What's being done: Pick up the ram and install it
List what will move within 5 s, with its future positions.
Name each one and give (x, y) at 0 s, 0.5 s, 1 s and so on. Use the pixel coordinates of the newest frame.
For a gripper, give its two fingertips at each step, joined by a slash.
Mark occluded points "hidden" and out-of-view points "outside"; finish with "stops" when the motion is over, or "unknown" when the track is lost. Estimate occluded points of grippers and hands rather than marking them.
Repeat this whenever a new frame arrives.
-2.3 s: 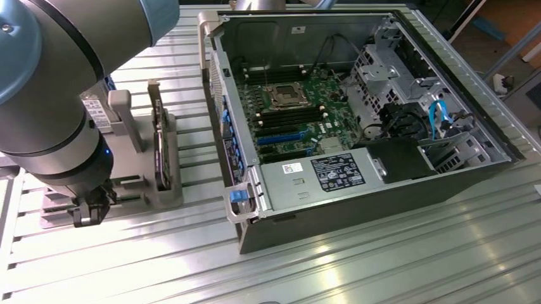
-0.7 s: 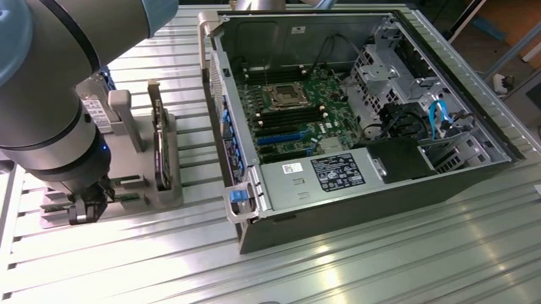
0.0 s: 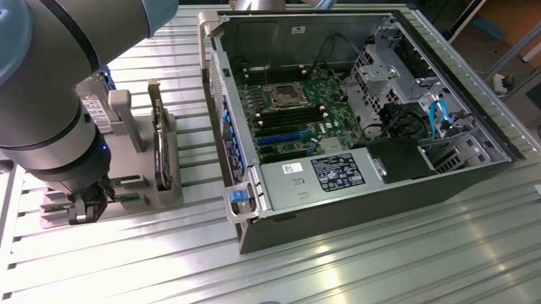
green RAM stick: (90, 203) (89, 201) (87, 199) (86, 198) (85, 196) (83, 195) (81, 192) (79, 190) (76, 187) (73, 184) (70, 182)
gripper: (106, 195)/(106, 197) (105, 194)/(105, 196) (104, 193)/(104, 195) (103, 192)/(103, 193) (102, 190)/(102, 192) (100, 188)/(100, 190) (98, 186)/(98, 188) (96, 183)/(96, 185) (94, 180)/(93, 182) (91, 177)/(91, 178) (89, 174)/(89, 176)

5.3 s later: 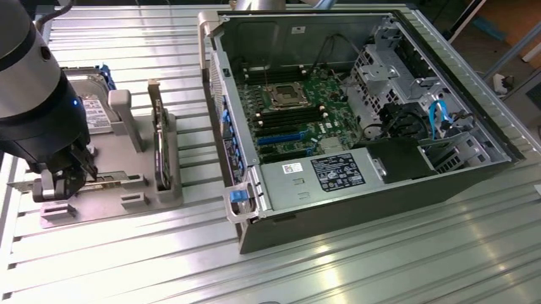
green RAM stick: (68, 181) (67, 180) (64, 178) (61, 175) (59, 174) (56, 172) (53, 169) (50, 167) (47, 164) (44, 161) (41, 159)
gripper: (88, 173)/(88, 175) (86, 171)/(86, 173) (85, 169)/(85, 171) (83, 168)/(83, 169) (81, 165)/(81, 167) (79, 162)/(79, 164) (77, 160)/(77, 162) (75, 158)/(75, 159) (73, 155)/(73, 156) (70, 152)/(70, 153) (67, 148)/(67, 150)

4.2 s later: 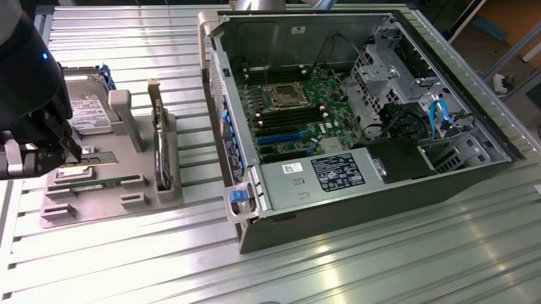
green RAM stick: (46, 163) (42, 160) (39, 158) (36, 155) (33, 152) (29, 148) (26, 145) (23, 142) stops
gripper: (72, 154)/(72, 155) (69, 150)/(69, 152) (66, 147)/(66, 148) (63, 143)/(63, 145) (60, 140)/(60, 141) (57, 136)/(57, 137) (54, 131)/(53, 133) (51, 128)/(50, 129) stops

